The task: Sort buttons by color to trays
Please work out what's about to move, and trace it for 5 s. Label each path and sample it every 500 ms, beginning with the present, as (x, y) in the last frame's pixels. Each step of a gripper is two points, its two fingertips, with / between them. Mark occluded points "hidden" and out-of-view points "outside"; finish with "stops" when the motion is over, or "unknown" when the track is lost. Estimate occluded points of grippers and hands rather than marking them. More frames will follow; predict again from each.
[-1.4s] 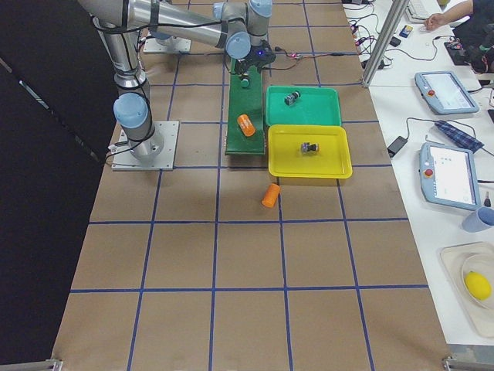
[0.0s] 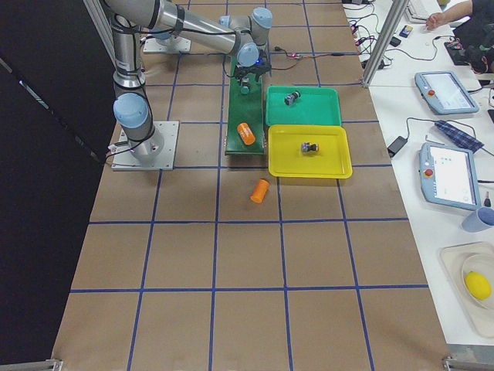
green push button: (245, 88) (251, 84) (260, 80) (275, 77) (286, 80) (287, 87) (288, 94) stops
green push button: (292, 98) (292, 98) (292, 98) (292, 98) (294, 102) (296, 108) (299, 114) stops
yellow push button: hidden hidden (245, 66) (245, 68) (245, 71) (245, 73) (245, 75) (246, 77) (246, 80) stops
plain orange cylinder: (260, 191) (260, 191) (260, 191) (259, 191) (262, 192) (267, 194) (272, 196) (275, 197) (277, 197) stops
orange cylinder with white print: (246, 134) (246, 137) (246, 140) (246, 143) (247, 153) (247, 168) (248, 184) (249, 188) stops
robot's right gripper: (256, 82)/(239, 84) (250, 85)/(243, 86) (257, 77)/(252, 80) (271, 78)/(269, 83) (291, 81)/(291, 86) (293, 81)/(294, 89) (285, 78)/(286, 91) (263, 71)/(260, 84) (252, 68)/(248, 80) (249, 70)/(245, 82) (248, 75)/(244, 87)

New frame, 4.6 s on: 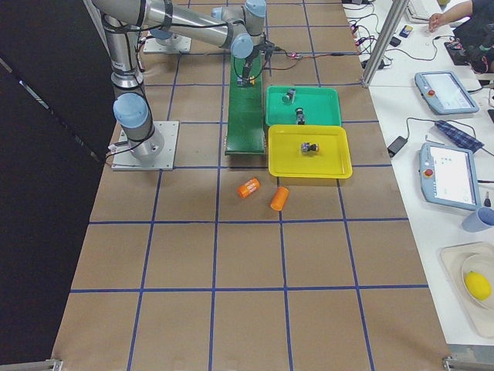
yellow push button: (246, 82) (247, 83) (248, 85) (258, 90) (280, 101) (288, 116) (291, 134) (293, 148) stops
robot's right gripper: (249, 70)/(245, 83) (248, 77)/(244, 88) (247, 83)/(244, 91) (255, 85)/(253, 91) (281, 99)/(278, 105) (290, 122)/(288, 128) (294, 137)/(291, 143) (299, 136)/(294, 149) (294, 121)/(287, 136) (264, 75)/(261, 88) (249, 57)/(247, 70)

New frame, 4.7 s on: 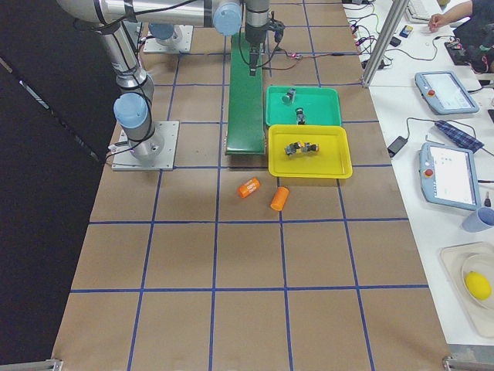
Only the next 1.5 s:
robot's right gripper: (254, 63)/(252, 76) (250, 56)/(248, 70) stops

